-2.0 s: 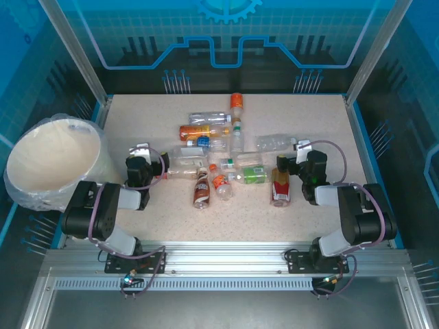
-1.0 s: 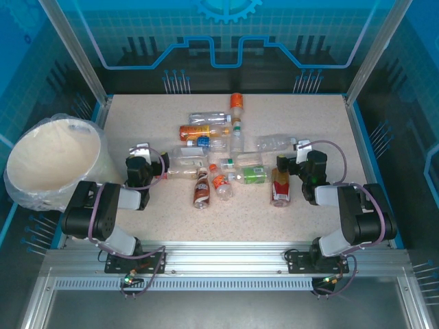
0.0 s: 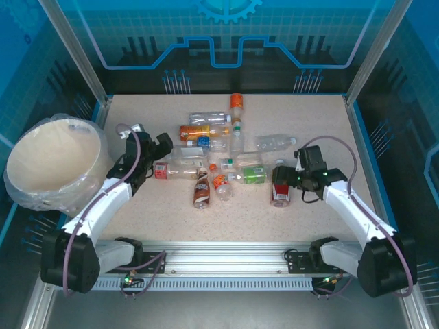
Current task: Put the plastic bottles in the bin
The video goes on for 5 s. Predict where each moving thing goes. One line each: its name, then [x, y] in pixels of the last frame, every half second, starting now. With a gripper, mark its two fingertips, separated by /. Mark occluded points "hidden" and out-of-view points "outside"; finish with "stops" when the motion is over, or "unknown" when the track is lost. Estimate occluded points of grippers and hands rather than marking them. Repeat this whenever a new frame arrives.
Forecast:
bottle with red and gold label: [281, 184] [281, 184] [279, 184] [275, 168] [254, 154] [222, 152] [217, 151] [178, 136] [83, 119] [51, 140] [75, 138]
robot's left gripper: [143, 149]/[164, 138] [157, 156]/[175, 145] [163, 158]/[180, 147] [179, 160]/[195, 150] [203, 151]/[218, 146] [217, 152]/[230, 149] [217, 150]/[227, 147] [166, 116]/[182, 113] [48, 111]/[67, 99] [36, 145]/[43, 128] [66, 141]/[70, 125]
robot's right gripper: [277, 176]/[300, 180] [268, 195]/[292, 197] [272, 195]/[292, 196] [280, 193]/[296, 195] [253, 174]/[268, 170] [224, 175]/[237, 168] [218, 173]/[231, 165] [217, 167]/[237, 152] [238, 160]/[262, 152] [240, 160]/[264, 153] [239, 155]/[264, 147]

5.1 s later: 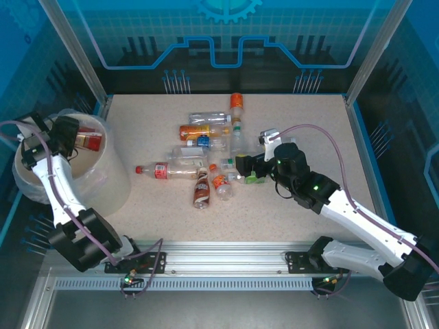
bottle with red and gold label: [78, 138] [88, 146] [97, 154] hidden hidden hidden hidden hidden hidden hidden hidden
bottle with green label: [251, 175] [251, 175] [251, 175] [251, 175] [251, 175] [251, 175] [251, 176] [252, 178] [256, 179] [253, 168] [236, 152]
robot's left gripper: [69, 141]/[73, 124] [76, 146]/[81, 125] [71, 151]/[78, 127] [63, 144]/[76, 119] [103, 123]/[119, 110] [145, 132]/[161, 127] [149, 146]/[164, 140] [151, 151]/[166, 145] [176, 154]/[191, 151] [215, 153]/[230, 159] [227, 143]/[241, 157]
robot's right gripper: [239, 155]/[264, 147] [238, 157]/[262, 148] [240, 161]/[263, 154] [262, 164]/[284, 173] [269, 168]/[280, 189] [266, 167]/[269, 190] [264, 163]/[265, 184] [263, 171]/[264, 184] [273, 174]/[275, 187] [264, 149]/[272, 158] [238, 130]/[246, 136]

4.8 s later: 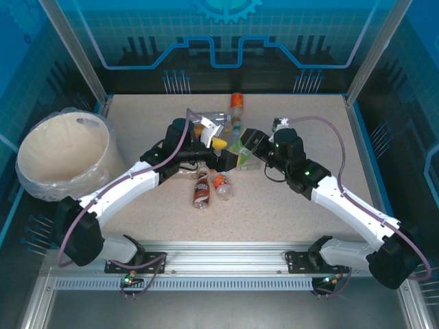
bottle with green label: [239, 153] [231, 150] [213, 143] [188, 134] [150, 124] [91, 115] hidden hidden hidden hidden hidden
robot's left gripper: [227, 145]/[240, 157] [230, 142]/[241, 156] [231, 147]/[239, 156] [204, 135]/[216, 140] [144, 121]/[161, 122] [74, 117]/[92, 110] [50, 143]/[60, 130] [71, 162]/[79, 150] [73, 168]/[83, 149] [64, 166]/[76, 141] [82, 146]/[97, 123]
robot's right gripper: [244, 133]/[253, 140] [231, 133]/[240, 139] [229, 132]/[238, 137] [228, 127]/[246, 136] [246, 128]/[267, 133] [252, 129]/[273, 131] [248, 133]/[269, 132] [246, 136]/[266, 134] [245, 137]/[266, 136] [249, 137]/[271, 140] [270, 139]/[286, 155]

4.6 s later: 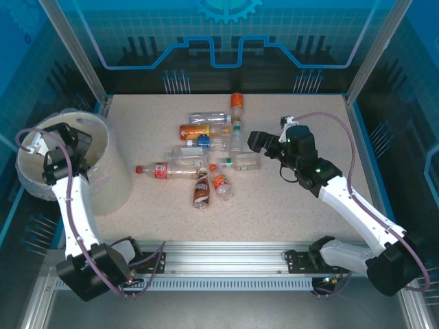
clear unlabelled bottle with white cap: hidden hidden hidden [275, 143] [281, 141] [280, 136] [260, 132] [240, 128] [224, 130] [219, 135] [205, 134]
robot's left gripper: [63, 164]/[76, 138] [88, 141]/[103, 120] [104, 131]/[118, 117] [105, 138]/[122, 127] [106, 139]/[123, 127] [122, 137]/[133, 126] [166, 132]/[176, 126] [205, 135]/[215, 132] [217, 126]/[224, 127] stops
robot's right gripper: [252, 135]/[274, 141] [271, 141]/[286, 158] [270, 136]/[278, 158] [263, 140]/[267, 160] [267, 144]/[271, 158] [276, 135]/[285, 147] [261, 135]/[273, 139] [233, 148]/[243, 144] [220, 149]/[229, 144] [213, 157]/[224, 151] [211, 159]/[223, 151]

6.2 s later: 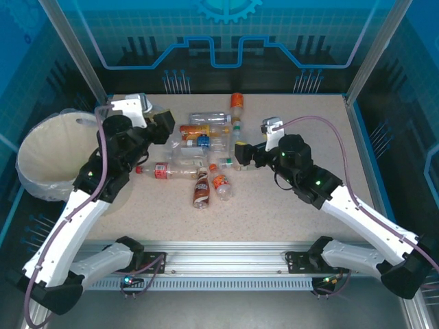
clear unlabelled bottle with white cap: [156, 125] [112, 124] [75, 127] [67, 139] hidden hidden hidden hidden hidden hidden hidden
robot's left gripper: [153, 112]/[169, 111] [101, 104]/[120, 99] [51, 119]/[68, 110] [48, 153]/[63, 143] [42, 173]/[56, 158] [40, 177]/[55, 158] [55, 147]/[76, 123] [102, 119]/[116, 101] [136, 112]/[149, 98] [136, 121]/[152, 108] [136, 121]/[151, 108]
robot's right gripper: [238, 143]/[264, 134] [237, 144]/[262, 134] [232, 143]/[256, 133] [228, 141]/[251, 130] [225, 140]/[248, 129] [226, 142]/[250, 131] [237, 145]/[262, 141] [250, 165]/[273, 158] [246, 170]/[258, 152] [248, 172]/[252, 153] [250, 175]/[252, 160]

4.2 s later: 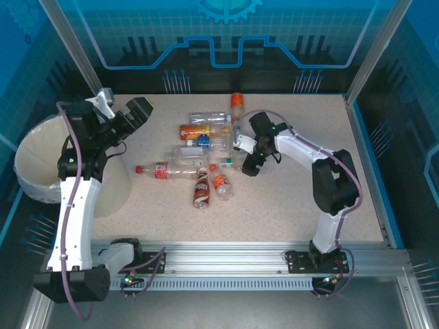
clear bottle with green neck band: [241, 162] [241, 162] [242, 164] [240, 156] [242, 144] [242, 137] [235, 133] [226, 130] [217, 128] [208, 127] [201, 125]
robot's left gripper: [136, 117]/[150, 103] [136, 121]/[152, 108] [136, 124]/[152, 111] [138, 124]/[153, 111] [173, 128]/[188, 118] [201, 128]/[217, 124] [214, 125]/[226, 123] [226, 128]/[231, 130] [228, 128]/[230, 130] [223, 129]/[229, 129] [190, 123]/[202, 122]
robot's right gripper: [247, 170]/[255, 151] [249, 174]/[251, 156] [251, 175]/[252, 163] [248, 173]/[251, 162] [242, 159]/[250, 152] [237, 154]/[244, 153] [227, 150]/[230, 148] [220, 148]/[222, 144] [216, 147]/[218, 143] [215, 147]/[224, 142] [231, 143]/[251, 140]

